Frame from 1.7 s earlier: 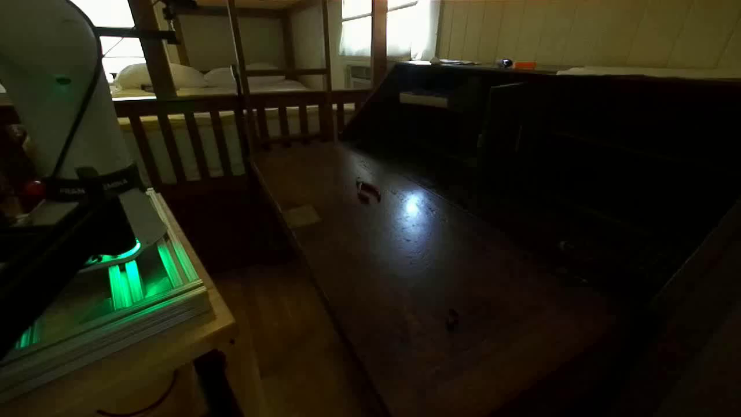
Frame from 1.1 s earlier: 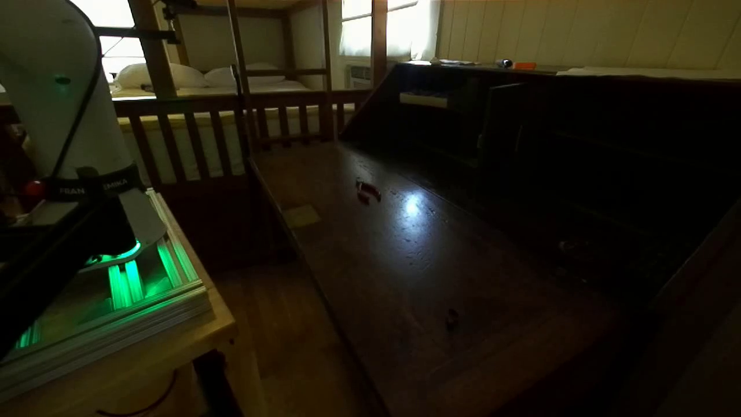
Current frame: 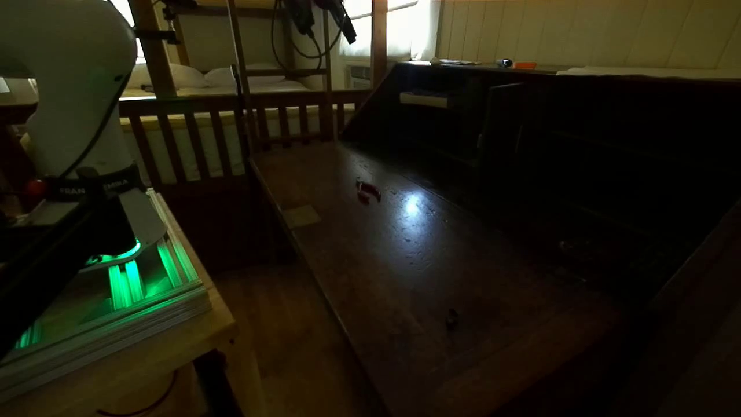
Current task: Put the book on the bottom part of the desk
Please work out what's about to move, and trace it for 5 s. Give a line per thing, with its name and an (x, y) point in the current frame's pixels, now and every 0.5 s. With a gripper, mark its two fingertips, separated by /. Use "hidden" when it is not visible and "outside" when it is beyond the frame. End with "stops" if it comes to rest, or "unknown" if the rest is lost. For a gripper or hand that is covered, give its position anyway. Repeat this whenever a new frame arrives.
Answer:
gripper: (353, 41)/(339, 16) (367, 28)/(353, 1) (371, 32)/(358, 4) (376, 55)/(367, 23) (376, 92)/(371, 63) (395, 96)/(390, 69) (404, 100)/(400, 73) (407, 103)/(404, 77) (410, 111)/(407, 85) (413, 106)/(411, 89) (413, 99)/(412, 90)

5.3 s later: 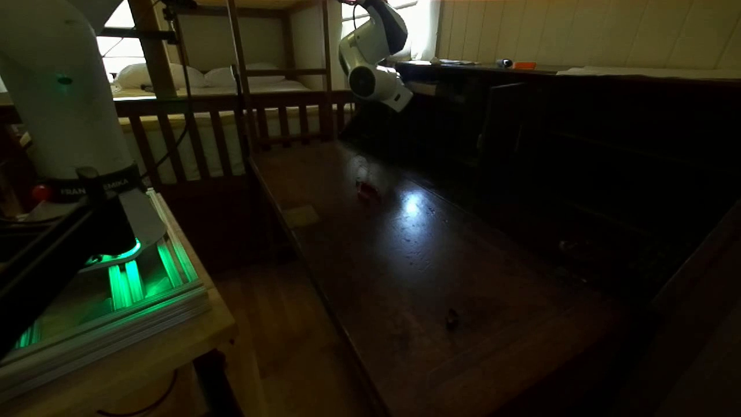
thick paperback book: (419, 87) (422, 74) (417, 76) (415, 74) (448, 78) (511, 92) (513, 131) (529, 159) (530, 194) (519, 211) (513, 217)
gripper: (403, 92)/(402, 83) (403, 75)/(403, 65) (380, 85)/(381, 74) (380, 77)/(382, 64) (414, 81)/(416, 66) (468, 104)/(474, 84) (463, 144)/(468, 129) (489, 155)/(495, 141) (487, 189)/(494, 177) (484, 198)/(495, 180) (451, 212)/(475, 178)

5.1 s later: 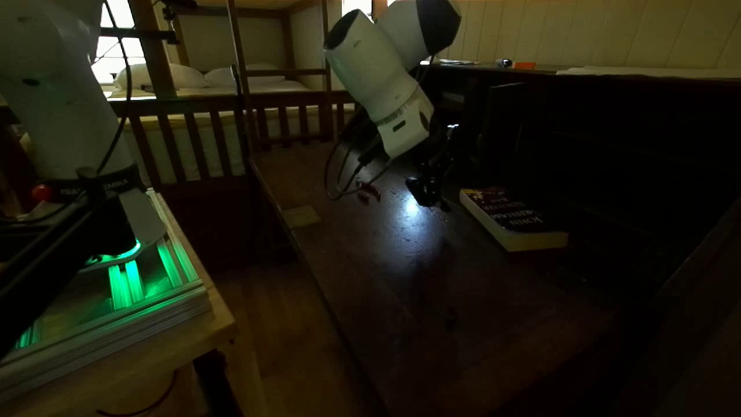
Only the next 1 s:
gripper: (447, 210)/(471, 177) (391, 187)/(413, 158) (339, 194)/(353, 168)

